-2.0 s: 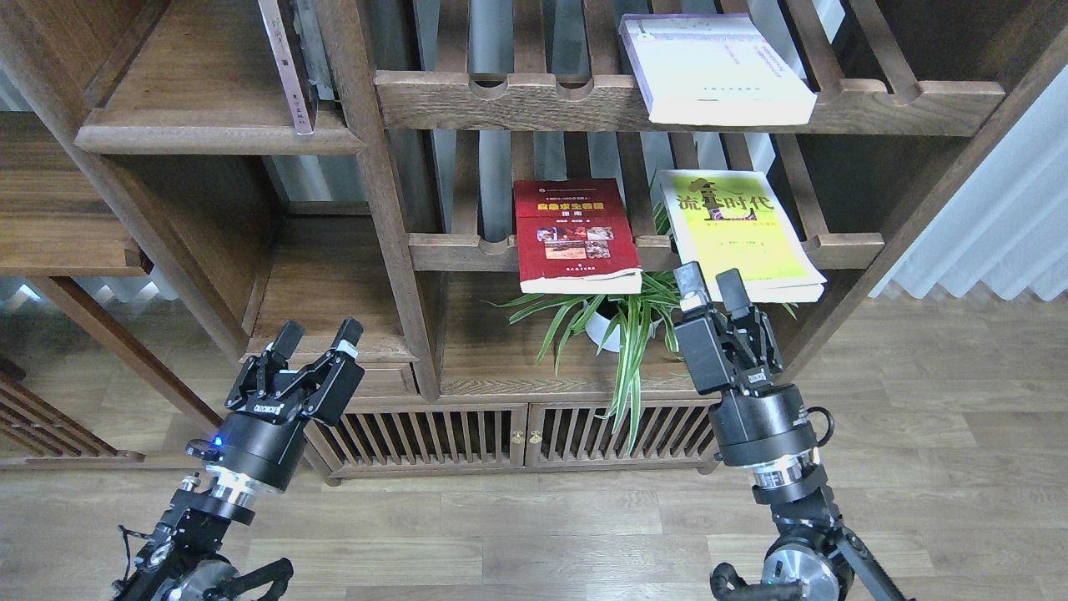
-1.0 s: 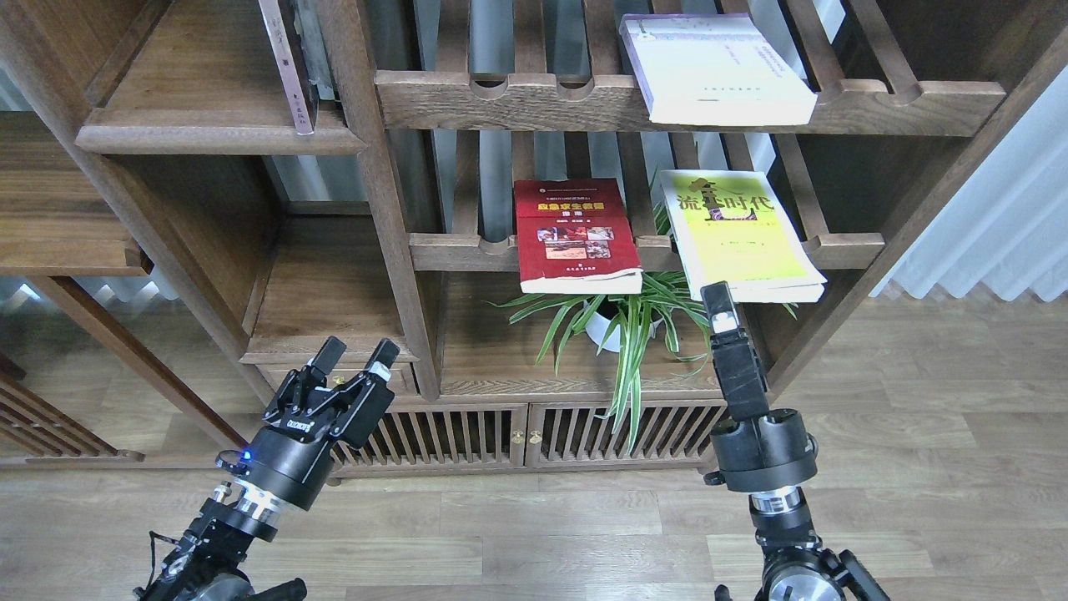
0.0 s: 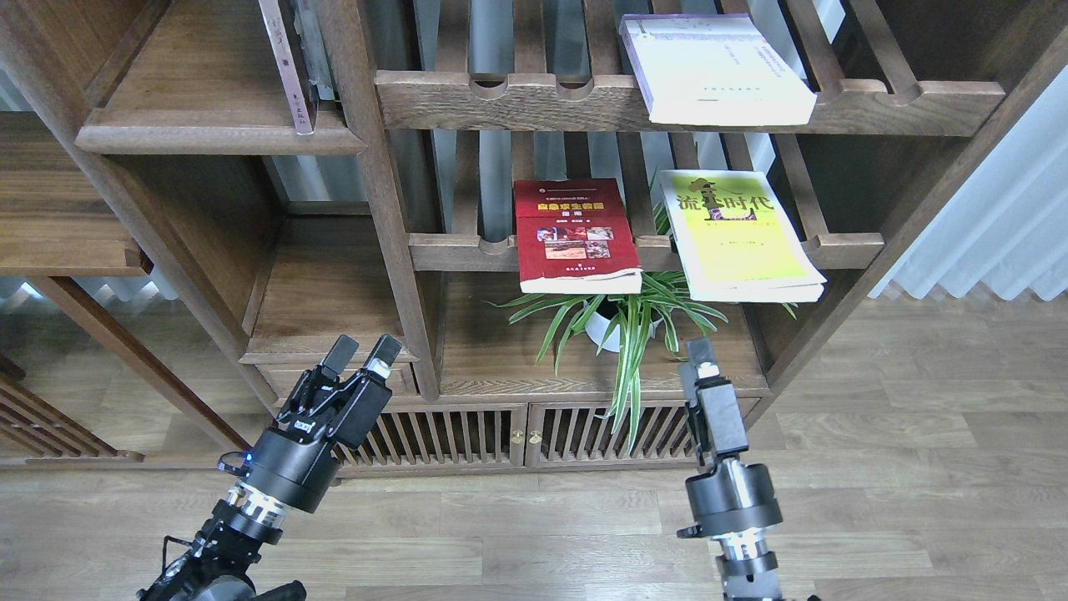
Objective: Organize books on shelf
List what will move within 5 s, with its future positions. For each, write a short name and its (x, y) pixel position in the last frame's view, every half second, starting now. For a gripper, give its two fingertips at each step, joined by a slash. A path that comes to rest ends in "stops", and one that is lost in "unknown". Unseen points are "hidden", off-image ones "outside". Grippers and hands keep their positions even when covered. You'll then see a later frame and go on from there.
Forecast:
yellow-green book: (739, 234) (739, 234) (739, 234) (739, 234) (739, 234) (739, 234) (739, 234) (739, 234) (738, 234) (750, 232) (785, 228)
robot's right gripper: (736, 340)/(652, 357) (769, 327)/(686, 340) (738, 353)/(659, 375) (745, 367)/(666, 388) (764, 328)/(694, 345) (794, 272)/(720, 284) (791, 262)/(718, 274) (792, 266)/(722, 280) (769, 263)/(737, 270) (721, 274)/(717, 275) (771, 262)/(767, 263)

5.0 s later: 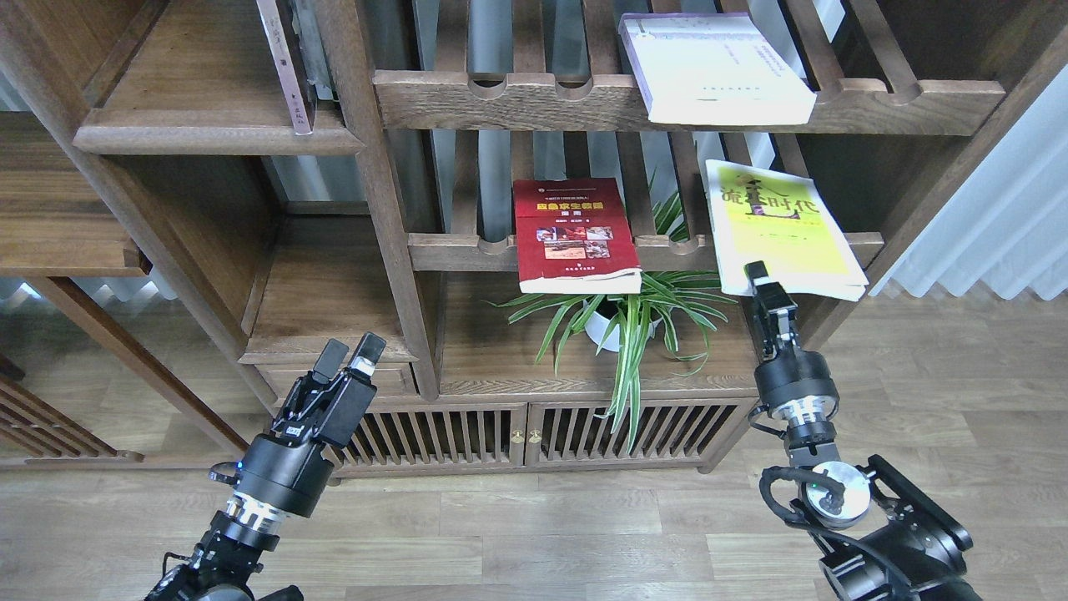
yellow-green book: (781, 229) (777, 260) (755, 303) (696, 368) (655, 417) (591, 444) (574, 435) (554, 442) (531, 447) (515, 448) (509, 446)
robot's left gripper: (331, 310)/(400, 354) (331, 312)/(400, 356) (335, 306)/(409, 348) (399, 332)/(466, 380) (406, 381)/(474, 426) (408, 444)/(475, 484) (434, 445)/(491, 499) (418, 405)/(471, 455) (423, 408)/(471, 453) (457, 413)/(488, 444) (473, 421)/(483, 430)
robot's right gripper: (766, 263)/(762, 263) (784, 286)/(781, 286) (741, 353)/(737, 354) (696, 416)/(692, 418) (656, 460)/(653, 463) (599, 483)/(596, 486) (588, 473)/(585, 477) (574, 482)/(571, 486) (551, 489)/(548, 493) (539, 491)/(537, 495) (538, 497)/(535, 501)

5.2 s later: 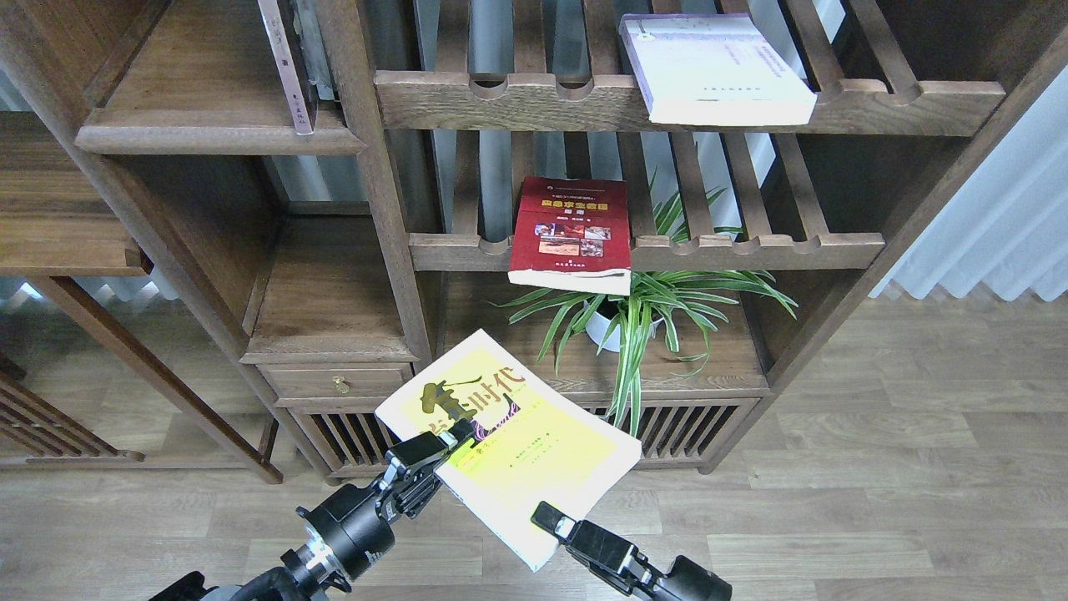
yellow-green book: (507, 446) (502, 449) (466, 463) (417, 498) (358, 516) (335, 515) (330, 514) (308, 494) (272, 472) (228, 489) (186, 521)
robot's left gripper: (482, 427)/(486, 432) (483, 433)/(486, 437) (446, 455)/(448, 459) (406, 485)/(409, 489) (334, 506)/(337, 509) (331, 509)/(333, 511) (325, 508)/(328, 511) (300, 489)/(303, 492) (262, 463)/(266, 464) (204, 488)/(208, 490) (190, 561)/(193, 562)
robot's right gripper: (537, 500)/(535, 504) (567, 478)/(537, 525) (654, 447)/(608, 502) (748, 410)/(691, 444) (738, 399)/(680, 429) (727, 391)/(669, 421) (727, 385)/(669, 415) (704, 375)/(645, 403) (703, 373)/(645, 401) (704, 373)/(645, 401) (684, 370)/(625, 397)

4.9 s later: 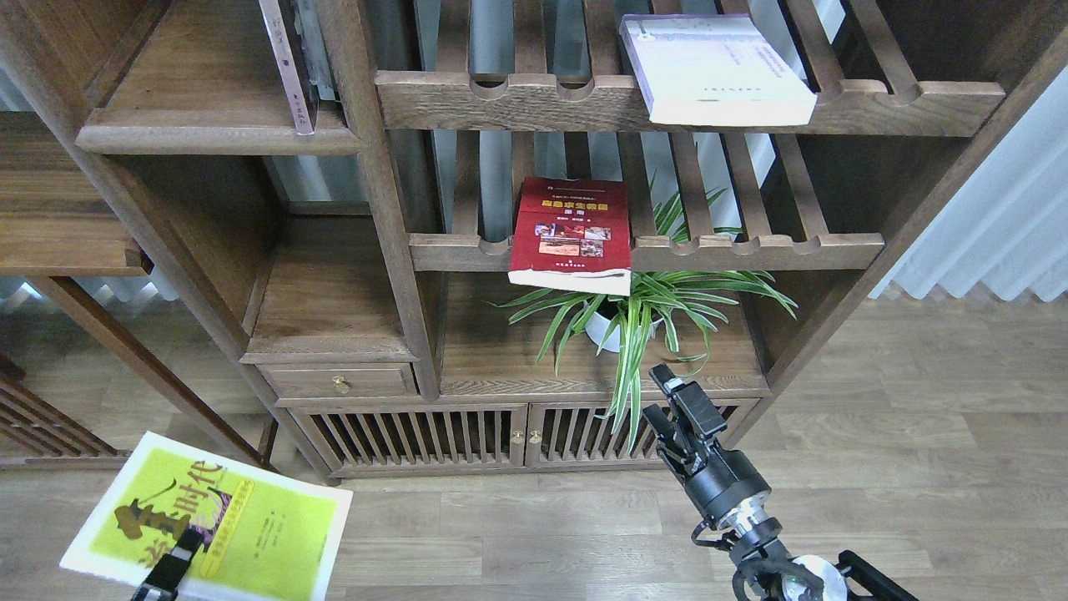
yellow-green book: (209, 526) (101, 503) (60, 406) (22, 278) (67, 208) (79, 158) (122, 99) (144, 35) (135, 8) (188, 7) (228, 11)
robot's left gripper: (201, 546)/(204, 548) (78, 512)/(83, 513) (20, 398)/(25, 399) outside (30, 211)/(35, 214) (28, 141)/(32, 145) (84, 66)/(87, 71) outside outside outside outside

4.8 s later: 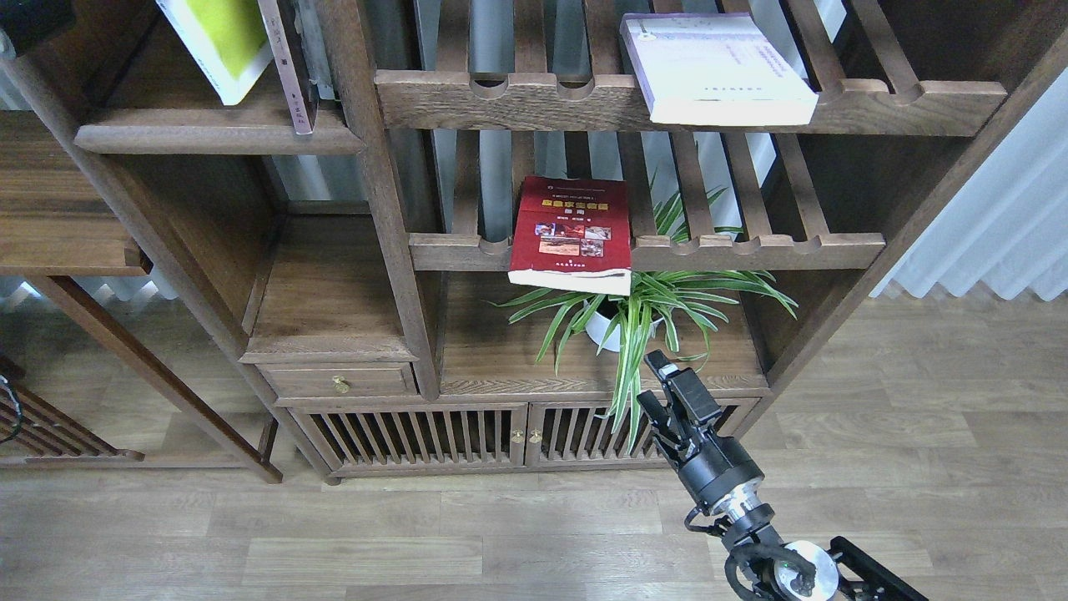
yellow-green book: (215, 8) (243, 13) (254, 20) (255, 21) (268, 24) stops
thin pink-spined book: (289, 50) (289, 50) (289, 50) (289, 50) (306, 55) stops
robot's left gripper: outside outside outside outside outside outside outside/(234, 19) (211, 4)/(235, 64) (290, 106)/(306, 157) (407, 227)/(417, 272) (381, 319)/(414, 370)
robot's right gripper: (678, 357)/(618, 383) (673, 359)/(614, 385) (674, 358)/(614, 384) (675, 357)/(615, 383) (676, 357)/(616, 383) (676, 364)/(616, 390) (675, 368)/(615, 394) (671, 358)/(611, 385) (668, 345)/(607, 371) (680, 343)/(619, 365) (672, 336)/(611, 357)

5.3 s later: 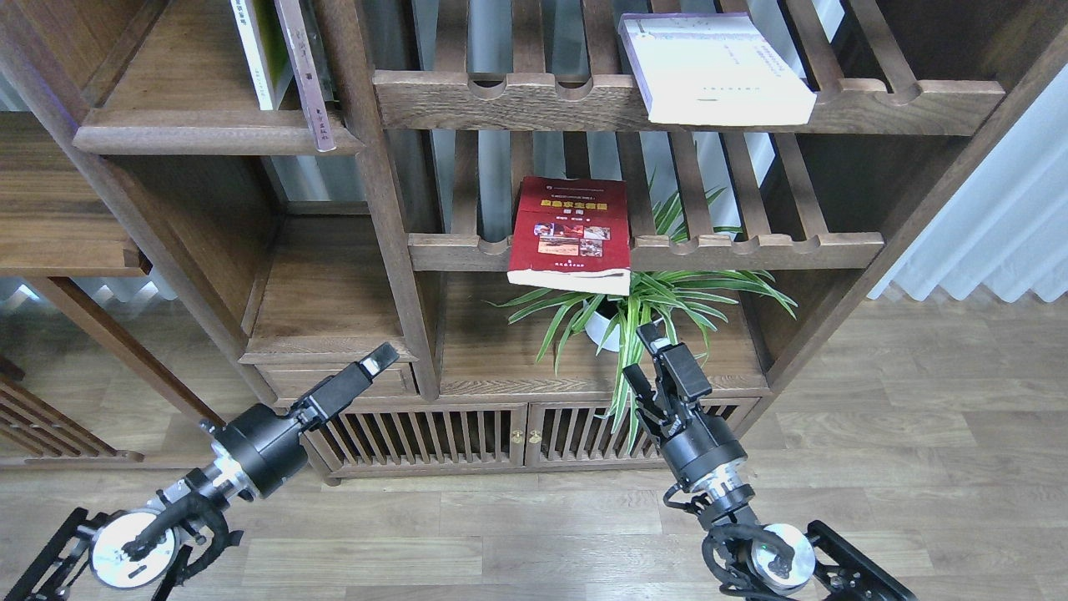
red book: (572, 234) (572, 234) (572, 234) (572, 234) (572, 234) (572, 234) (572, 234) (571, 233) (556, 227) (516, 226) (534, 271)
robot's left gripper: (369, 338)/(408, 391) (355, 356)/(395, 407) (350, 362)/(390, 413) (338, 362)/(379, 412) (337, 361)/(379, 410) (334, 358)/(376, 407) (334, 356)/(376, 406) (322, 351)/(366, 400) (316, 349)/(360, 398) (312, 353)/(357, 401) (314, 360)/(367, 415)
robot's right gripper: (661, 331)/(599, 353) (631, 318)/(566, 338) (568, 334)/(504, 368) (580, 281)/(519, 316) (584, 269)/(524, 304) (601, 258)/(544, 294) (606, 247)/(551, 282) (584, 245)/(552, 265) (559, 241)/(553, 245) (508, 253)/(500, 258) (552, 287)/(545, 292)

